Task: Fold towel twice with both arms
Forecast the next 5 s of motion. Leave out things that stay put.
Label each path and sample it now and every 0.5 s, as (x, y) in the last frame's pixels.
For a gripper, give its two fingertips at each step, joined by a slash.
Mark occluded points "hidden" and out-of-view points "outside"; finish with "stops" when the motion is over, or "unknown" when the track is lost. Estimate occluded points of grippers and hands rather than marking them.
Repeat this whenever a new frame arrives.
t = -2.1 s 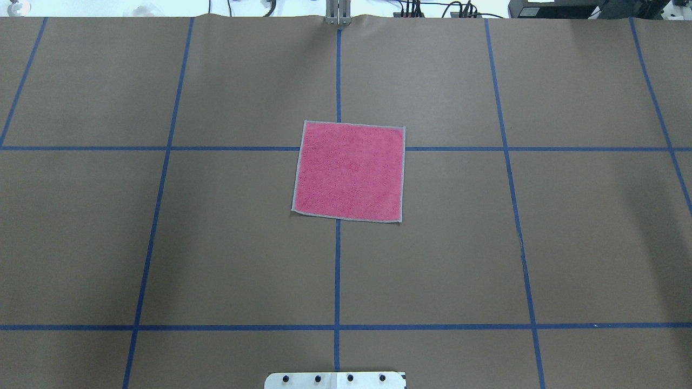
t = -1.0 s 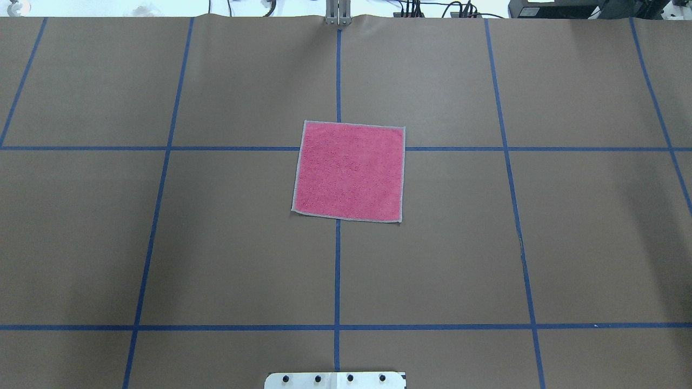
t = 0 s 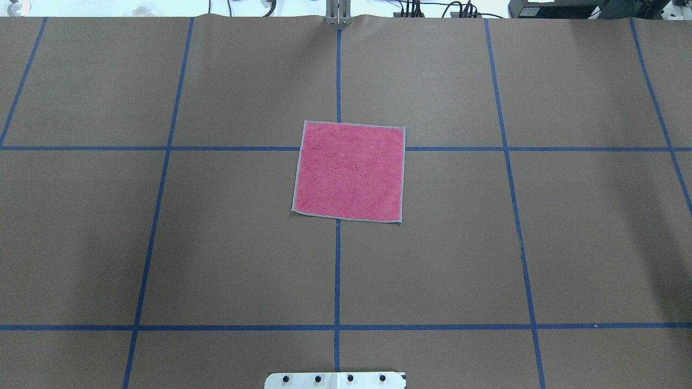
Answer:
robot's left gripper: outside outside/(12, 120) (67, 134)/(107, 123) (167, 169)/(207, 154) (221, 183)/(260, 169) (252, 188)/(288, 173) (272, 198)/(306, 185) (285, 200)/(307, 192) (288, 203)/(309, 196) (291, 205)/(306, 200) (293, 205)/(302, 201)
robot's right gripper: outside (680, 143)/outside (619, 137)/(661, 148) (533, 144)/(572, 163) (460, 160)/(495, 184) (423, 173)/(460, 197) (415, 180)/(453, 203) stops

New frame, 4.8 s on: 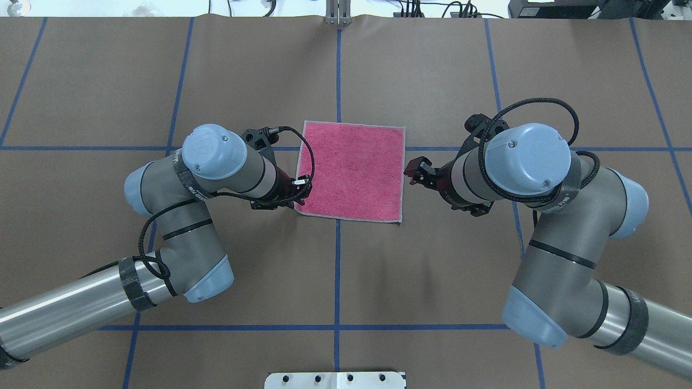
robot's right gripper: (414, 181)/(452, 204) (414, 182)/(452, 204) (414, 182)/(452, 204) (414, 182)/(452, 204) (413, 185)/(451, 207) (407, 194)/(444, 216) (396, 200)/(426, 223) (390, 206)/(411, 226) (389, 211)/(408, 229) (395, 218)/(401, 223) (397, 219)/(398, 220)

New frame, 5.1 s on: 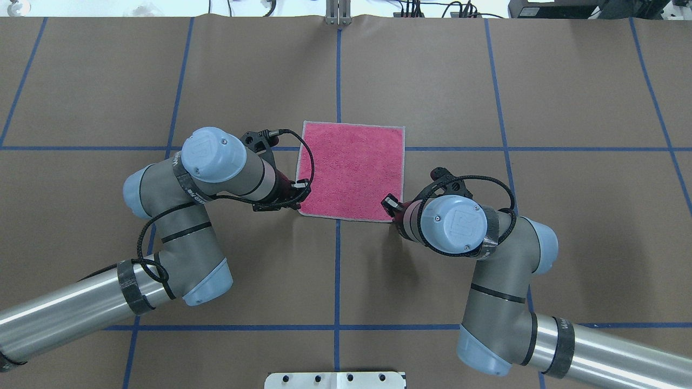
pink and grey towel: (350, 172) (349, 173) (343, 181) (341, 187) (341, 180) (343, 176) (343, 175) stops
robot's left gripper: (297, 205)/(297, 205) (297, 206)/(298, 206) (287, 213)/(287, 213) (285, 218)/(286, 218) (287, 203)/(288, 203) (290, 180)/(290, 180) (287, 173)/(287, 172) (290, 167)/(291, 167) (289, 155)/(289, 155) stops
robot's right gripper: (397, 219)/(398, 220) (397, 213)/(397, 213) (402, 212)/(402, 213) (402, 214)/(402, 214) (402, 202)/(402, 202) (403, 187)/(403, 187) (404, 175)/(405, 176) (401, 169)/(401, 169) (402, 162)/(402, 162) (394, 156)/(394, 156) (391, 154)/(391, 154)

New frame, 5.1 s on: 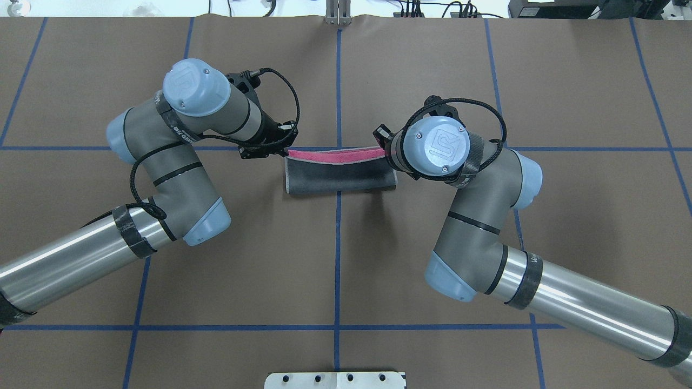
robot's left gripper: (284, 153)/(285, 153) (285, 148)/(286, 147) (277, 141)/(290, 135) (264, 137)/(298, 120) (269, 143)/(304, 130) (266, 154)/(301, 140) (273, 174)/(305, 157) (280, 180)/(305, 165) (284, 183)/(303, 171) (284, 184)/(302, 173) (289, 182)/(297, 177)
robot's right gripper: (391, 154)/(391, 154) (393, 153)/(393, 153) (396, 135)/(405, 146) (391, 116)/(419, 142) (404, 122)/(438, 142) (450, 119)/(488, 128) (505, 115)/(545, 116) (516, 114)/(556, 113) stops

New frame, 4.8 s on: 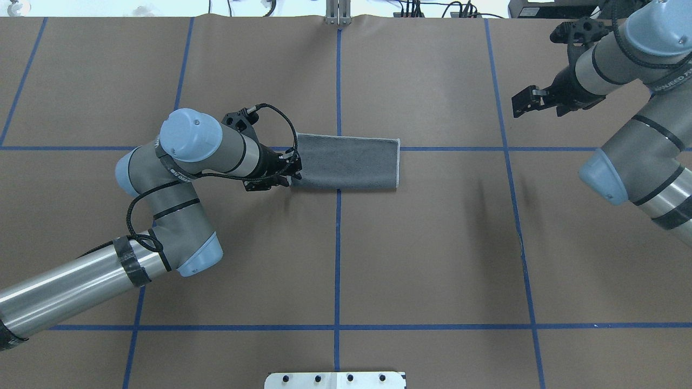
pink and grey towel: (343, 163) (344, 163) (343, 164) (339, 166) (317, 174) (316, 177) (324, 178) (330, 176) (336, 175) stops
robot's left gripper: (286, 183)/(300, 175) (289, 182)/(296, 178) (292, 181)/(294, 180) (290, 182)/(290, 181) (265, 189)/(266, 189) (270, 189)/(271, 189) (301, 182)/(302, 181) (331, 173)/(332, 173) (347, 169)/(348, 169) (353, 172)/(354, 172) (356, 175)/(357, 175)

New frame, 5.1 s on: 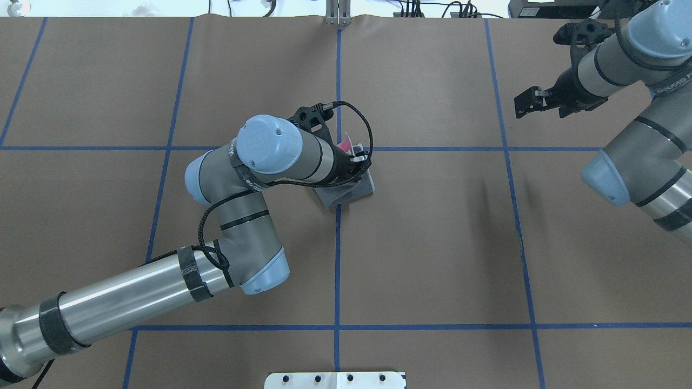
robot's left gripper: (357, 176)/(358, 175) (359, 174)/(369, 170) (346, 173)/(382, 158) (309, 159)/(353, 152) (204, 130)/(254, 141) (87, 101)/(135, 122) outside/(25, 119) outside outside outside outside
robot's right gripper: (518, 115)/(558, 114) (518, 114)/(558, 114) (519, 113)/(559, 112) (560, 108)/(601, 103) (661, 101)/outside outside outside outside outside outside outside

